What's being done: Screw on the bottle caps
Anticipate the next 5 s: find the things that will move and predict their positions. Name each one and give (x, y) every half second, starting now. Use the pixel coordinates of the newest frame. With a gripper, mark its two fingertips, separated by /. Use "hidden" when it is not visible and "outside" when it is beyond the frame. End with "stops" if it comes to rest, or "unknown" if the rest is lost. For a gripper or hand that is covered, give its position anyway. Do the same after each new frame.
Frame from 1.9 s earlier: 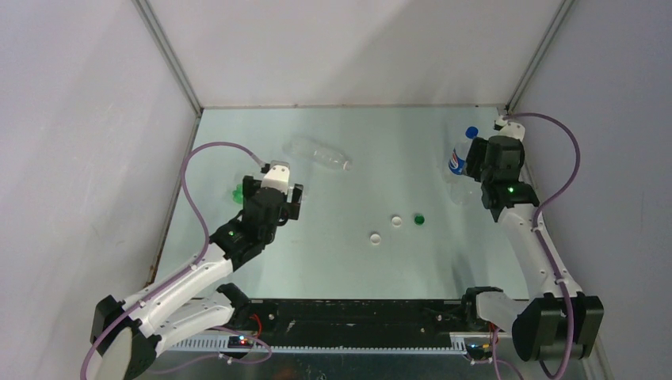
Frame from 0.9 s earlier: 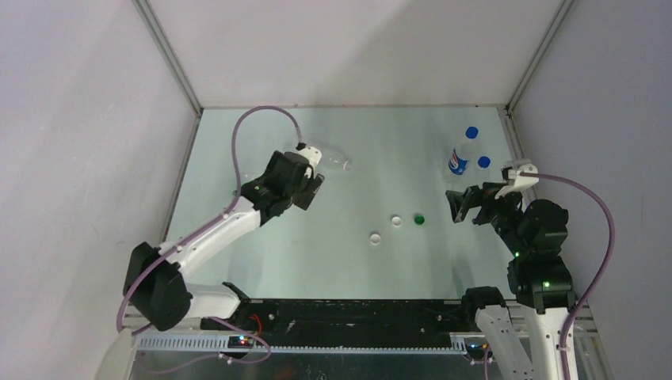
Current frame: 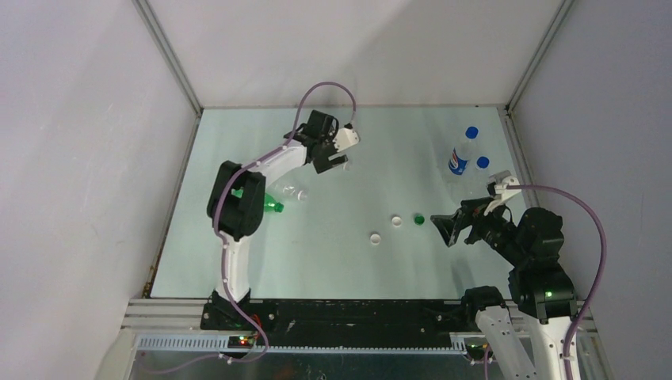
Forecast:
clear plastic bottle: (318, 155) (328, 161) (330, 175) (330, 197) (333, 218) stops
white cap with blue top: (375, 238) (375, 238) (375, 238) (375, 238) (375, 238) (375, 238) (375, 238) (375, 238) (374, 237) (374, 230) (380, 191)
robot's left gripper: (314, 139)/(324, 163) (328, 144)/(336, 164) (335, 165)/(344, 180) (330, 187)/(342, 199) (329, 213)/(343, 227) (325, 222)/(341, 235) (318, 213)/(341, 229) (316, 196)/(341, 212) (305, 188)/(332, 204) (307, 187)/(333, 204) (336, 182)/(354, 209)
robot's right gripper: (432, 215)/(460, 201) (430, 216)/(456, 204) (427, 214)/(452, 202) (425, 211)/(449, 200) (420, 218)/(444, 213) (406, 231)/(432, 224) (393, 224)/(420, 220) (383, 228)/(398, 227) (377, 236)/(386, 235) (378, 228)/(378, 228) (384, 188)/(384, 188)

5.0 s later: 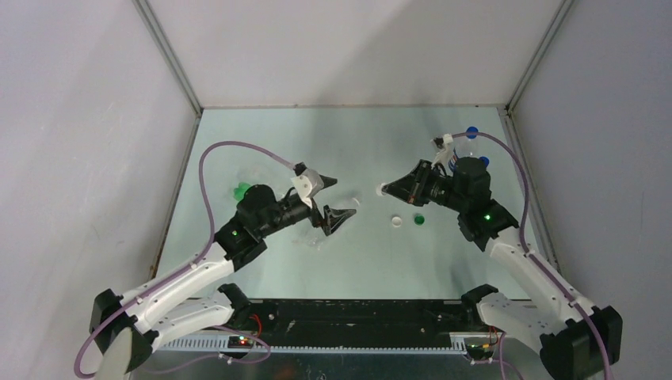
white cap with blue top: (380, 190) (375, 188) (368, 196) (364, 198) (363, 196) hidden hidden (359, 230) stops
robot's left gripper: (338, 181)/(355, 209) (360, 179)/(369, 212) (366, 187)/(371, 211) (367, 193)/(370, 205) (362, 189)/(365, 197) (356, 204)/(362, 210) (356, 226)/(361, 231) (354, 223)/(367, 233) (343, 188)/(371, 202) (279, 185)/(311, 191) (255, 190)/(288, 192)
robot's right gripper: (384, 188)/(384, 188) (376, 186)/(376, 186) (369, 193)/(369, 193) (365, 196)/(365, 196) (378, 191)/(384, 188) (404, 204)/(420, 204) (409, 214)/(427, 213) (411, 218)/(429, 216) (404, 223)/(423, 217) (375, 227)/(394, 218) (353, 226)/(367, 219)

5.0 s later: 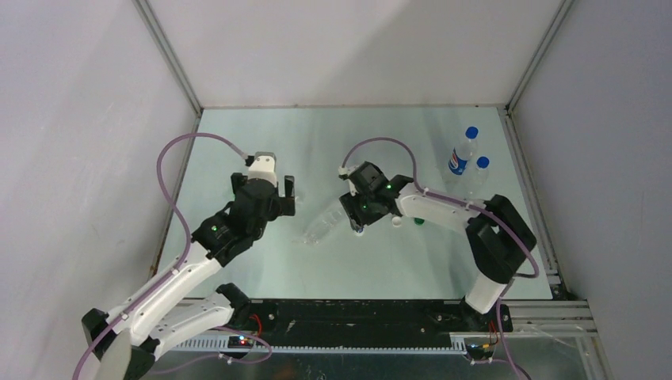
clear plastic bottle: (329, 222) (329, 222) (330, 222) (334, 222) (331, 221) (334, 215) (340, 209) (343, 209) (345, 213) (346, 217) (346, 221)
white cap with blue top: (359, 230) (359, 230) (361, 232) hidden hidden hidden (395, 215) (391, 214) (385, 211) (380, 208) (379, 216)
robot's left gripper: (255, 190)/(288, 192) (250, 189)/(284, 192) (256, 190)/(289, 194) (297, 194)/(325, 206) (318, 210)/(341, 223) (325, 222)/(341, 232) (336, 205)/(349, 219) (340, 205)/(350, 224) (343, 205)/(351, 226) (344, 208)/(350, 229) (342, 216)/(347, 237)
robot's right gripper: (354, 226)/(368, 218) (353, 229)/(364, 223) (357, 231)/(364, 227) (380, 213)/(388, 210) (396, 214)/(404, 211) (400, 216)/(407, 213) (397, 215)/(403, 210) (390, 211)/(393, 204) (383, 208)/(385, 199) (380, 210)/(382, 201) (379, 219)/(379, 209)

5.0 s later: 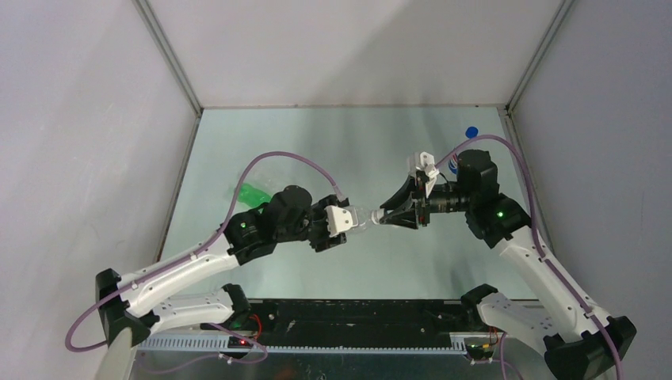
white cap with blue top: (379, 216) (380, 219) (377, 208) (373, 199) (376, 207) (377, 219) (377, 222) (376, 222) (377, 217) (380, 212) (382, 206)
robot's left gripper: (342, 216)/(346, 237) (344, 219)/(348, 240) (341, 205)/(348, 225) (338, 195)/(346, 213) (340, 199)/(346, 218) (346, 224)/(349, 244) (347, 232)/(348, 251) (345, 232)/(347, 251) (339, 209)/(344, 228) (341, 197)/(351, 214) (348, 207)/(358, 223)
robot's right gripper: (379, 219)/(379, 209) (381, 222)/(381, 213) (378, 209)/(381, 203) (375, 199)/(379, 197) (376, 203)/(381, 201) (379, 224)/(380, 216) (380, 230)/(380, 219) (378, 228)/(378, 218) (373, 212)/(379, 211) (370, 193)/(381, 196) (379, 183)/(402, 180)

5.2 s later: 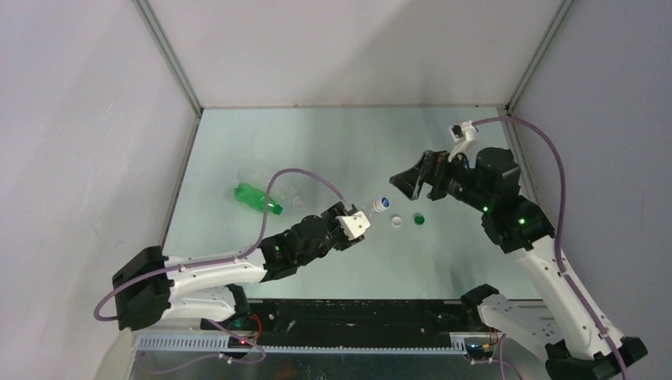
clear plastic bottle: (354, 222) (351, 216) (359, 220) (361, 224) (361, 224) (357, 214) (353, 203) (355, 212) stops
white cap with blue top: (383, 204) (377, 195) (388, 202) (393, 210) (392, 211) (386, 198) (381, 184) (386, 201) (390, 211) (390, 210) (388, 204)
robot's left gripper: (350, 209)/(361, 225) (350, 208)/(360, 224) (364, 214)/(370, 232) (366, 220)/(370, 239) (365, 220)/(370, 239) (352, 197)/(363, 213) (345, 193)/(355, 209) (356, 213)/(359, 232) (358, 219)/(360, 238) (358, 219)/(359, 238) (347, 196)/(354, 213)
robot's right gripper: (392, 178)/(416, 173) (394, 206)/(412, 185) (391, 211)/(401, 185) (391, 211)/(395, 194) (390, 211)/(391, 203) (386, 192)/(392, 189) (392, 187)/(408, 180) (396, 225)/(400, 196) (391, 221)/(392, 201) (388, 218)/(388, 206) (386, 203)/(391, 202)

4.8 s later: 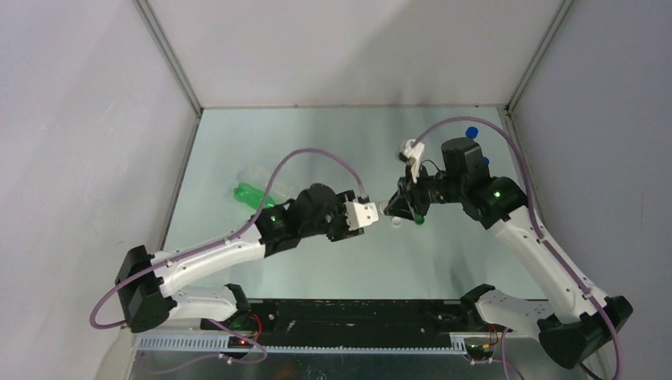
clear plastic bottle: (356, 214) (358, 211) (360, 210) (360, 216) (360, 218) (361, 202) (362, 190) (363, 197) (360, 202) stops
white cap with blue top: (388, 208) (388, 197) (393, 204) (393, 211) (394, 213) (393, 193) (393, 177) (396, 189) (392, 193) stops
robot's left gripper: (352, 206)/(357, 225) (349, 189)/(357, 207) (358, 205)/(361, 225) (362, 219)/(363, 239) (361, 219)/(362, 239) (358, 195)/(365, 213) (360, 181)/(368, 199) (363, 195)/(367, 214) (360, 199)/(364, 219) (362, 204)/(365, 223) (363, 206)/(366, 225)
robot's right gripper: (385, 210)/(389, 202) (389, 195)/(402, 188) (401, 225)/(406, 198) (397, 224)/(397, 204) (393, 221)/(394, 210) (394, 195)/(400, 193) (404, 197)/(419, 178) (399, 207)/(405, 181) (393, 205)/(395, 185) stops

